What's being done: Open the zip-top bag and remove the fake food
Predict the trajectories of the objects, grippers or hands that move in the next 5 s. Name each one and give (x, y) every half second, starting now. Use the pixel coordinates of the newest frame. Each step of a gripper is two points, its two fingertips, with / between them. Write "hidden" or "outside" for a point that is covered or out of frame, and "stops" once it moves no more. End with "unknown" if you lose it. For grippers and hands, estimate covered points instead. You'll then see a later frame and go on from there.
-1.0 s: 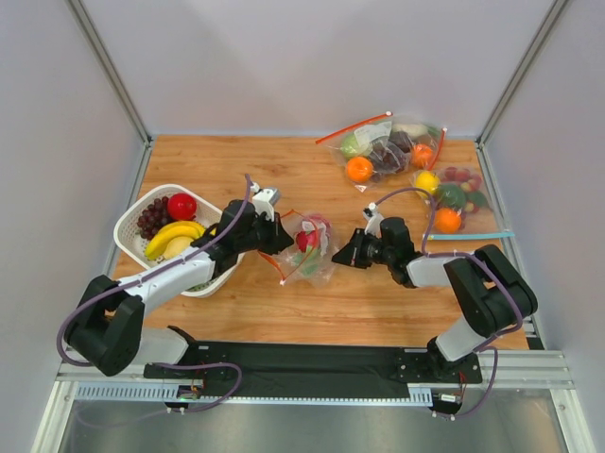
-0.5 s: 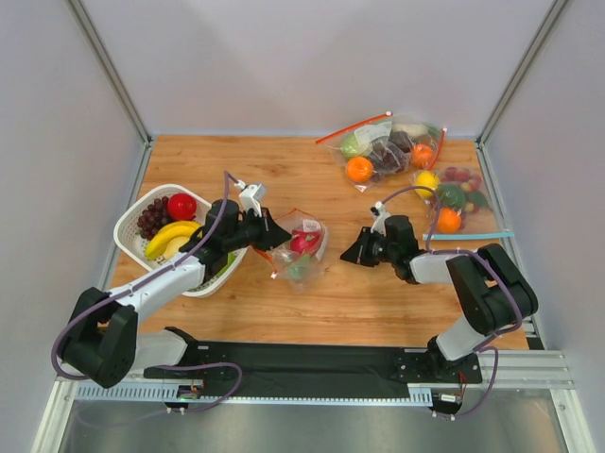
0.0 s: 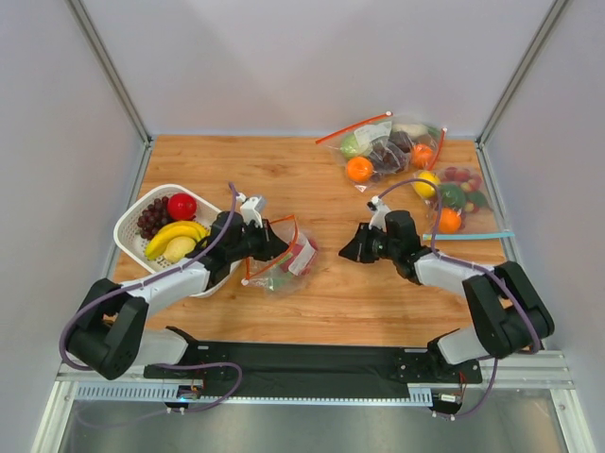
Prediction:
clear zip-top bag with orange zipper: (282, 256) (281, 258) (279, 260) (279, 261) (279, 261) (279, 264) (282, 264) (286, 262) (290, 259) (293, 254) (304, 249)
pink fake dragon fruit: (294, 259) (293, 260) (292, 260) (293, 259) (293, 259) (294, 259) (297, 257) (300, 253) (301, 248) (302, 240) (298, 231)
robot's left gripper: (288, 246)/(288, 246) (282, 248)/(292, 252) (275, 252)/(287, 257) (271, 245)/(283, 251) (275, 259)/(283, 263) (272, 261)/(285, 267) (286, 262)/(286, 262) (296, 258)/(296, 258) (293, 253)/(293, 253) (295, 246)/(295, 246) (293, 253)/(293, 253)
robot's right gripper: (339, 252)/(340, 252) (337, 263)/(339, 263) (335, 267)/(337, 267) (333, 272)/(336, 271) (333, 273)/(335, 273) (332, 274)/(335, 274) (319, 283)/(328, 281) (307, 280)/(321, 276) (301, 283)/(319, 276) (304, 277)/(306, 276) (329, 252)/(329, 252)

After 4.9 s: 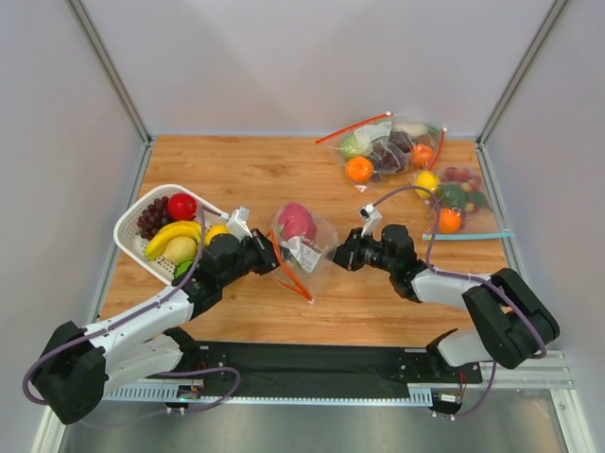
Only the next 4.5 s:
clear zip-top bag with orange zipper: (302, 249) (310, 247) (315, 243) (318, 232) (318, 223) (321, 220) (323, 223) stops
pink fake dragon fruit: (297, 231) (304, 232) (308, 254) (297, 256) (257, 235) (215, 220) (205, 234) (199, 239) stops
robot's left gripper: (293, 251)/(293, 251) (302, 260)/(302, 260) (296, 258)/(296, 258) (298, 271)/(298, 271) (276, 273)/(276, 273) (207, 227)/(207, 227) (197, 240)/(197, 240) (181, 244)/(209, 235) (158, 222)/(193, 215) (151, 225)/(188, 219)
robot's right gripper: (326, 254)/(326, 254) (343, 241)/(343, 241) (351, 240)/(351, 240) (354, 222)/(354, 222) (358, 224)/(358, 224) (365, 234)/(365, 234) (366, 238)/(366, 238) (359, 240)/(378, 242) (378, 225)/(408, 226) (396, 215)/(430, 219)

